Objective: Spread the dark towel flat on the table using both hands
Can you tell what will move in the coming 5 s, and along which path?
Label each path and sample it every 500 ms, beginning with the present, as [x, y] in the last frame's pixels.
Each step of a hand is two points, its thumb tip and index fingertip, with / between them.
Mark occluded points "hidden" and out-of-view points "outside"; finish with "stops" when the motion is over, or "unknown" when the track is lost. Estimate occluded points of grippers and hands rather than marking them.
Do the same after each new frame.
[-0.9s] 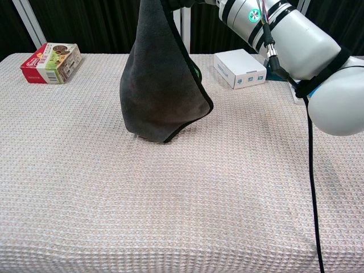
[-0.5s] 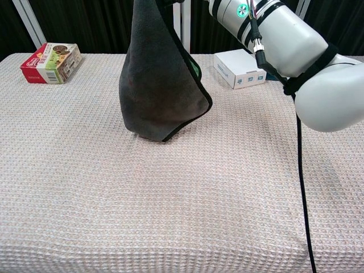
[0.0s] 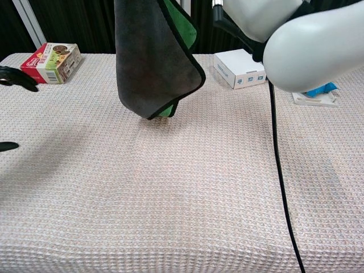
dark gray and green towel: [154, 52] [129, 51] [113, 50] [110, 51] [108, 53] [105, 54] [98, 53] [96, 51] [105, 30] [119, 52] [142, 109]
left robot hand: [19, 146]/[38, 90] [50, 144]/[64, 81] [82, 110]/[76, 60] [91, 96]/[88, 62] [97, 92]/[96, 72] [96, 93]/[94, 82] [82, 83]/[75, 76] [65, 62]/[58, 53] outside [56, 52]/[56, 35] [64, 126]/[80, 115]
right robot hand: outside outside outside outside outside outside outside outside outside [197, 6]/[188, 0] [208, 56]/[193, 53]

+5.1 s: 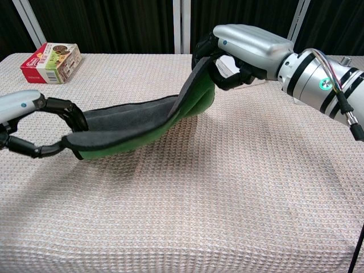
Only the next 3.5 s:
dark gray and green towel: [147, 122] [146, 147] [149, 148] [149, 148] [149, 148] [151, 148] [153, 146] [156, 144]
left robot hand: [66, 144]/[85, 135] [56, 193]/[88, 150] [50, 184]/[78, 141] [41, 163]/[68, 117] [30, 159]/[56, 112] [25, 160]/[52, 112] [22, 160]/[49, 112] [19, 158]/[45, 111]
right robot hand: [211, 68]/[195, 67] [220, 113]/[204, 108] [250, 139]/[203, 101] [232, 92]/[213, 74] [194, 100]/[184, 87] [190, 103]/[183, 93] [186, 98]/[178, 86] [183, 90]/[168, 73]

